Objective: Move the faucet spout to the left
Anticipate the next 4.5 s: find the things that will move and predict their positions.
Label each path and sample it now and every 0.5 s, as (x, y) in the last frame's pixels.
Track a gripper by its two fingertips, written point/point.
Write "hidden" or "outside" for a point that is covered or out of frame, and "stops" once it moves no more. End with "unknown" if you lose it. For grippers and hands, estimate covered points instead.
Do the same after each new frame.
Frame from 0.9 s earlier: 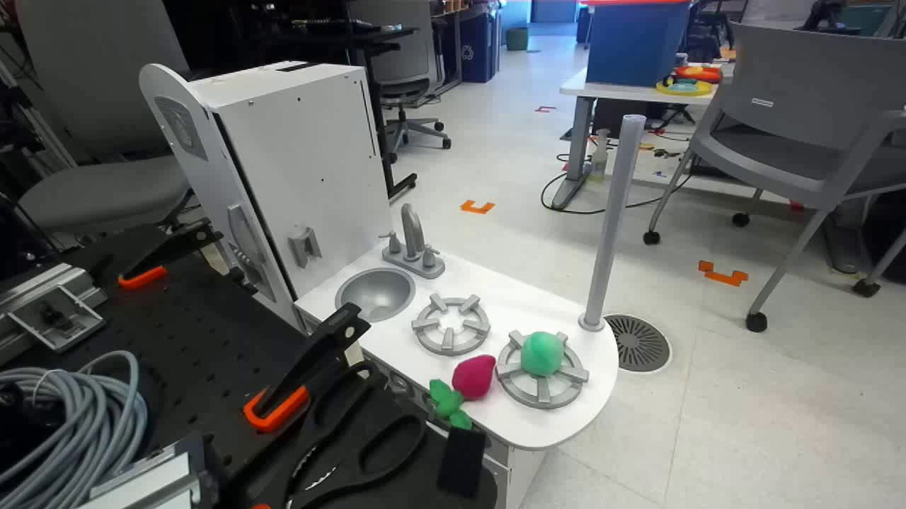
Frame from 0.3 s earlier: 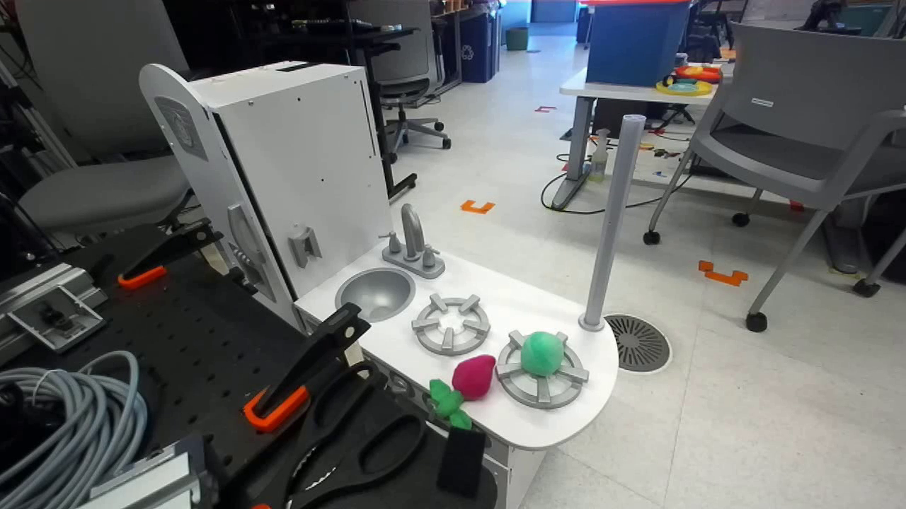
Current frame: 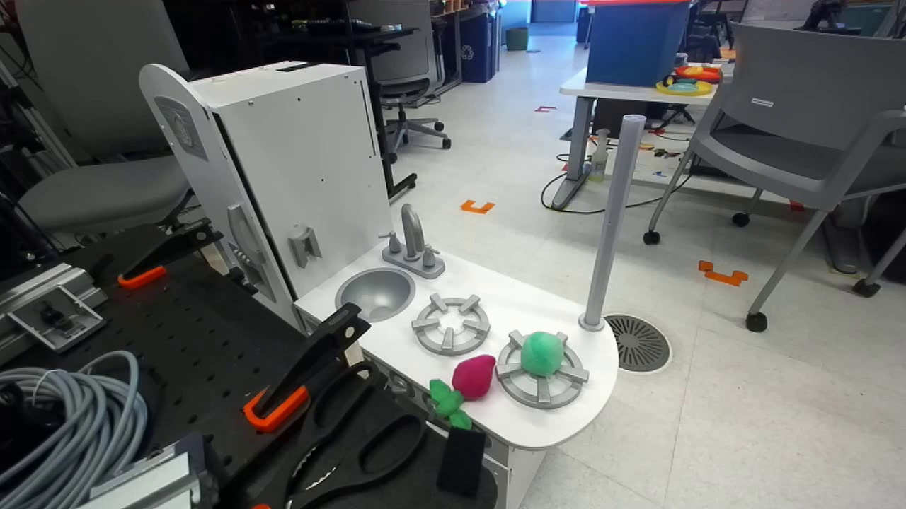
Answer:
gripper: outside outside (368, 76)/(317, 77) (422, 178)/(374, 171) (436, 211)/(389, 208) (431, 233)/(385, 233) (426, 237)/(382, 240) (405, 246)/(362, 249) (362, 254)/(317, 252) (376, 253)/(333, 241)

